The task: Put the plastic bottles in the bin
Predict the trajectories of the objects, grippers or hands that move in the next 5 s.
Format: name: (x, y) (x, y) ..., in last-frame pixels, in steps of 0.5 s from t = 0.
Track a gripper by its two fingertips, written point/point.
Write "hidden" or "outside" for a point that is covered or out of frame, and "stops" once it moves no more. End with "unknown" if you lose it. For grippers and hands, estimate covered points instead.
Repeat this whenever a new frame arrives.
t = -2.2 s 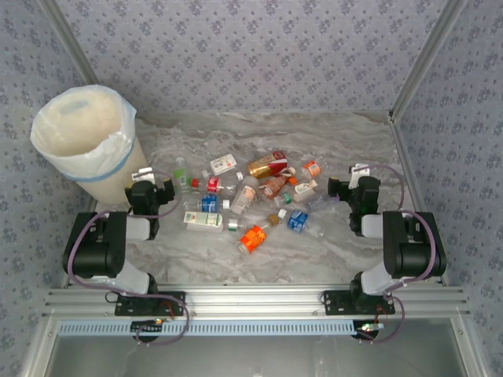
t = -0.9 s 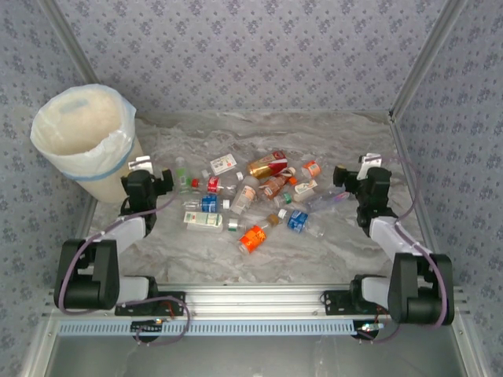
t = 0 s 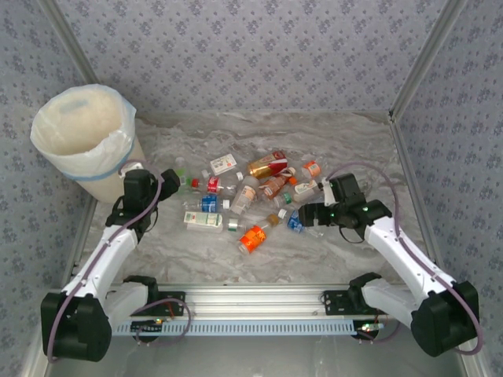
clear bottle with blue label: (303, 223) (303, 223) (300, 225) (301, 226) (294, 216) (279, 203) (252, 190) (243, 183) (215, 154) (186, 124) hidden
robot's left gripper: (147, 189)/(170, 175) (149, 189)/(171, 174) (149, 193)/(171, 177) (149, 193)/(171, 177) (159, 187)/(180, 173) (199, 172)/(216, 167) (233, 162)/(245, 160) (238, 164)/(246, 164) (239, 162)/(244, 162) (199, 125)/(207, 124) (99, 70)/(109, 65)
robot's right gripper: (303, 215)/(329, 213) (299, 229)/(325, 223) (294, 239)/(317, 234) (298, 240)/(316, 237) (297, 235)/(313, 232) (272, 214)/(286, 209) (243, 205)/(254, 197) (241, 204)/(253, 196) (239, 204)/(256, 192) (258, 181)/(285, 169) (264, 172)/(292, 166)

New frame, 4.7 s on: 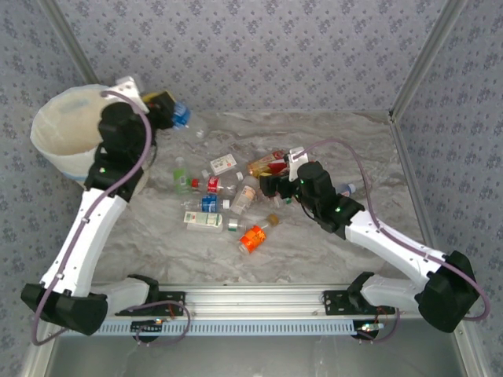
clear bottle with purple label: (329, 198) (329, 198) (329, 198) (329, 198) (329, 198) (329, 198) (329, 198) (329, 198) (330, 197) (314, 181) (280, 172)
cream bin with plastic liner: (90, 144) (90, 144) (90, 144) (90, 145) (92, 146) (91, 149) (87, 155) stops
robot's left gripper: (157, 96)/(165, 93) (67, 80)/(77, 73) (66, 118)/(74, 112) (91, 139)/(103, 129) (95, 132)/(116, 114) (122, 130)/(141, 115) (128, 143)/(146, 128) (140, 139)/(157, 126) (178, 142)/(197, 137) (219, 150)/(237, 153) (262, 168)/(276, 180)
robot's right gripper: (264, 174)/(291, 166) (264, 172)/(292, 165) (265, 175)/(293, 170) (267, 177)/(295, 172) (294, 176)/(323, 178) (344, 175)/(363, 197) (340, 178)/(354, 200) (337, 184)/(349, 203) (339, 186)/(347, 197) (317, 160)/(327, 169) (276, 145)/(285, 150)

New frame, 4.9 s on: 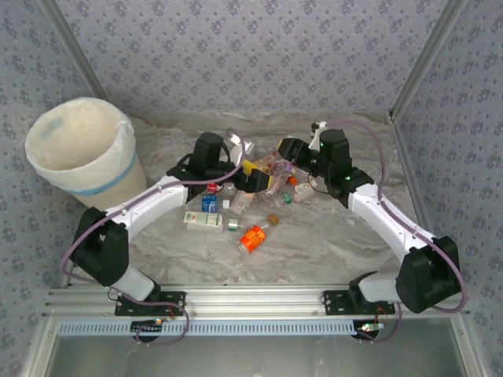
clear bottle with purple label: (282, 172) (273, 172) (270, 170) (255, 157) (200, 116) (117, 88) (63, 96) (63, 122) hidden hidden hidden
robot's left gripper: (257, 169)/(272, 179) (270, 172)/(280, 181) (271, 170)/(278, 177) (259, 162)/(268, 168) (204, 124)/(217, 126) (107, 78)/(122, 74) (51, 115)/(64, 107) (65, 134)/(81, 123) (71, 134)/(96, 118) (103, 116)/(130, 99) (171, 149)/(197, 141)
robot's right gripper: (280, 145)/(290, 150) (269, 148)/(279, 152) (267, 144)/(280, 149) (289, 131)/(312, 141) (307, 141)/(331, 155) (302, 144)/(325, 157) (294, 145)/(319, 153) (292, 149)/(317, 155) (292, 152)/(318, 158) (287, 153)/(313, 158) (284, 155)/(310, 160)

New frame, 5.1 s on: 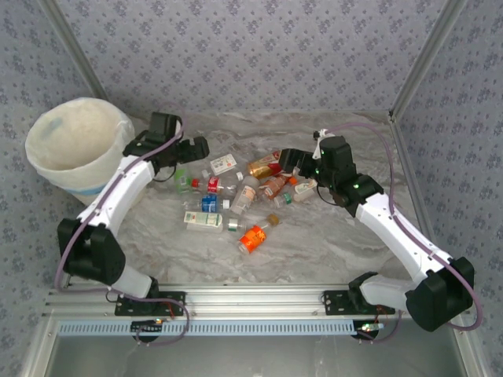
clear bottle with lime green label: (182, 176) (182, 176) (184, 176) (186, 177) (186, 170) (163, 131) (144, 101) hidden hidden (86, 156) hidden
robot's left gripper: (176, 156)/(202, 148) (174, 176)/(196, 171) (179, 177)/(195, 173) (183, 177)/(195, 174) (183, 163)/(196, 160) (175, 132)/(189, 130) (121, 99)/(138, 95) (62, 112)/(78, 103) (57, 140)/(70, 130) (60, 147)/(85, 125) (86, 131)/(111, 110)
robot's right gripper: (284, 155)/(310, 160) (286, 154)/(312, 159) (281, 158)/(307, 159) (262, 171)/(287, 160) (259, 170)/(285, 157) (257, 169)/(284, 155) (257, 168)/(283, 155) (257, 168)/(283, 155) (257, 168)/(283, 155) (260, 166)/(288, 155) (276, 156)/(305, 154)

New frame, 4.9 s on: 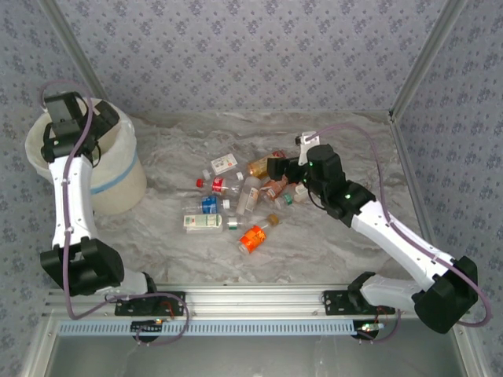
clear bottle with green neck band and cream label: (297, 193) (297, 193) (297, 193) (298, 194) (301, 197) (305, 201) (311, 203) (293, 185) (266, 160) (257, 152) (252, 151)
robot's left gripper: (81, 134)/(106, 113) (116, 128)/(133, 108) (132, 144)/(148, 126) (137, 152)/(154, 134) (139, 155)/(156, 138) (139, 155)/(156, 138) (149, 155)/(167, 139) (189, 147)/(209, 142) (246, 160)/(258, 166) (252, 158)/(264, 166) (254, 162)/(259, 165)
robot's right gripper: (272, 158)/(301, 154) (308, 160)/(333, 172) (308, 176)/(329, 192) (307, 177)/(322, 192) (305, 174)/(317, 189) (310, 186)/(322, 201) (316, 188)/(327, 198) (296, 164)/(308, 171) (262, 134)/(272, 139) (252, 126)/(261, 132) (249, 126)/(261, 132)

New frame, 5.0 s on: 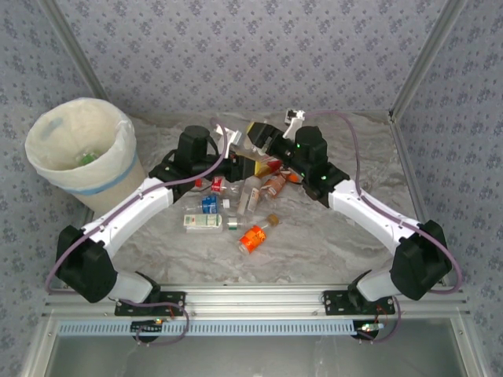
clear bottle with green neck band and cream label: (252, 151) (219, 131) (186, 112) (166, 101) hidden hidden hidden hidden hidden hidden hidden
robot's left gripper: (254, 162)/(259, 165) (238, 157)/(246, 159) (196, 126)/(206, 128) (136, 97)/(149, 94) (93, 110)/(104, 104) (88, 126)/(103, 114) (90, 128)/(115, 107) (131, 130)/(159, 114) (169, 162)/(194, 145) (178, 220)/(193, 193) (193, 238)/(203, 210)
robot's right gripper: (250, 126)/(261, 132) (267, 129)/(288, 138) (295, 147)/(319, 157) (315, 157)/(338, 169) (315, 156)/(337, 168) (315, 157)/(338, 169) (310, 159)/(333, 170) (299, 161)/(322, 169) (276, 173)/(302, 170) stops

